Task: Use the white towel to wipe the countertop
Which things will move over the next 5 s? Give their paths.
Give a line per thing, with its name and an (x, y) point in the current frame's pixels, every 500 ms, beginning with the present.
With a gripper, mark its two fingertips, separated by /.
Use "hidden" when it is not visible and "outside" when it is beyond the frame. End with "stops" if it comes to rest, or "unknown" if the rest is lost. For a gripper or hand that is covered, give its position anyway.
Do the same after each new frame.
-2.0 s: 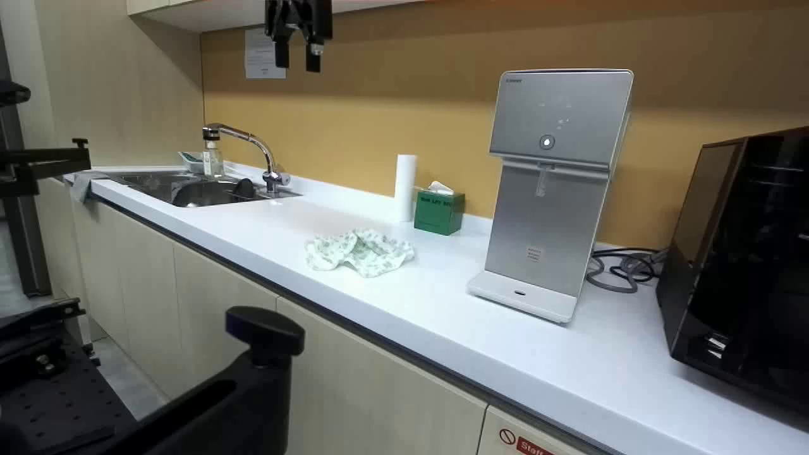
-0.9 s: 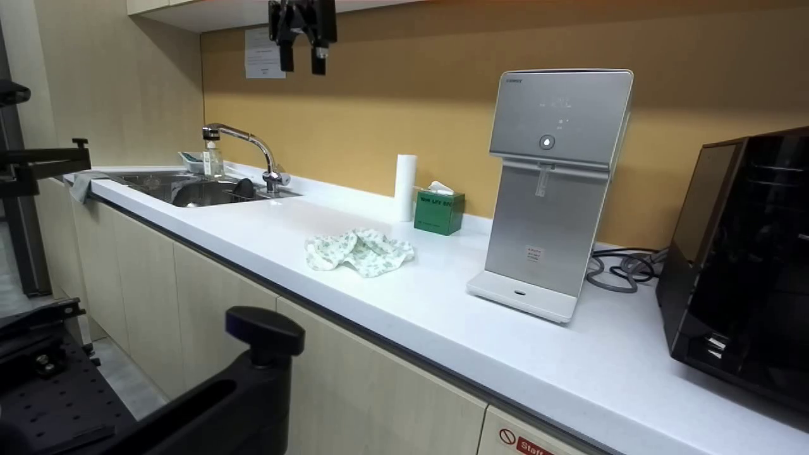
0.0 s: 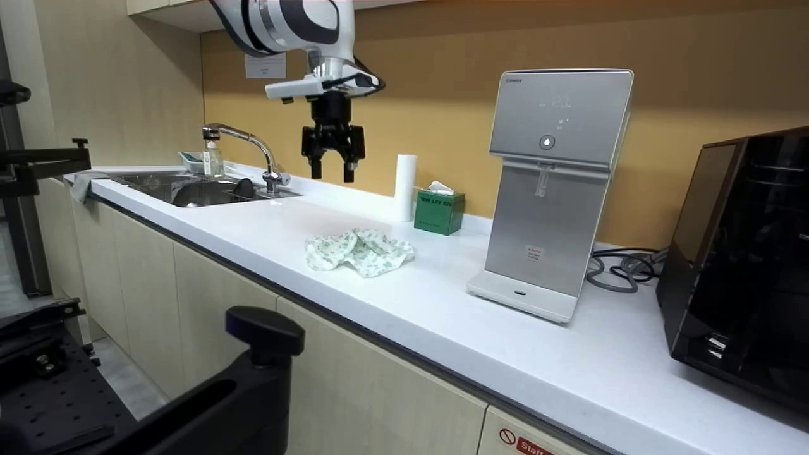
white towel with green pattern: (360, 253) (360, 253) (360, 253) (362, 253) (364, 255) (371, 264) (384, 273) (377, 265) (370, 262) (363, 260) (361, 260)
gripper: (348, 183)/(318, 180) (353, 222)/(327, 213) (371, 233)/(346, 224) (377, 242)/(359, 235) (378, 248)/(372, 246) (383, 254)/(382, 254) (396, 264)/(396, 263) (378, 264)/(377, 264) (349, 244)/(349, 243) (323, 239)/(323, 239) (368, 261)/(368, 260)

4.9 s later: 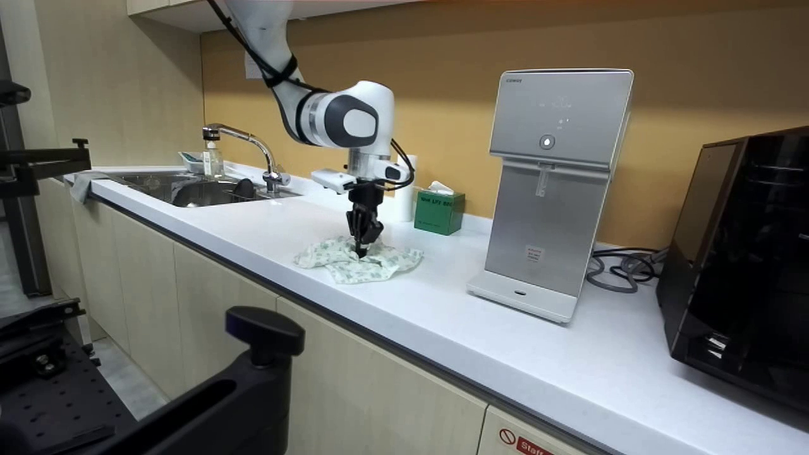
white towel with green pattern: (358, 259) (381, 268) (365, 256) (323, 241) (300, 244) (319, 247) (380, 253) (409, 252) (386, 242) (367, 243) (374, 257)
gripper: (359, 257)/(358, 257) (394, 273)/(394, 272) (373, 254)/(373, 254) (321, 238)/(320, 238) (305, 243)/(305, 242) (324, 245)/(323, 245) (391, 255)/(391, 255) (417, 253)/(416, 253) (390, 242)/(390, 242) (362, 241)/(361, 241) (373, 259)/(373, 259)

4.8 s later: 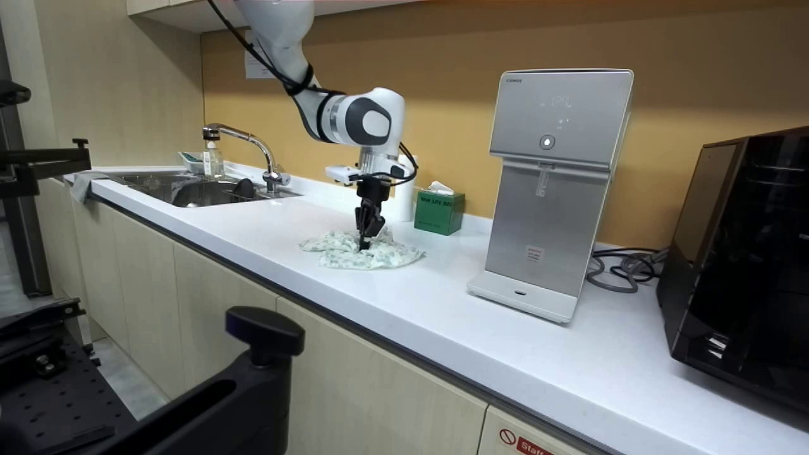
white towel with green pattern: (363, 250) (391, 268) (386, 260) (379, 251) (375, 255) (372, 264) (369, 272) (326, 267) (302, 262) (323, 249) (358, 241)
gripper: (363, 251)/(363, 251) (391, 269)/(390, 269) (394, 268)/(394, 268) (383, 252)/(382, 251) (369, 246)/(369, 246) (368, 253)/(368, 252) (369, 271)/(369, 270) (334, 265)/(334, 264) (302, 255)/(301, 255) (323, 247)/(322, 247) (363, 242)/(362, 242)

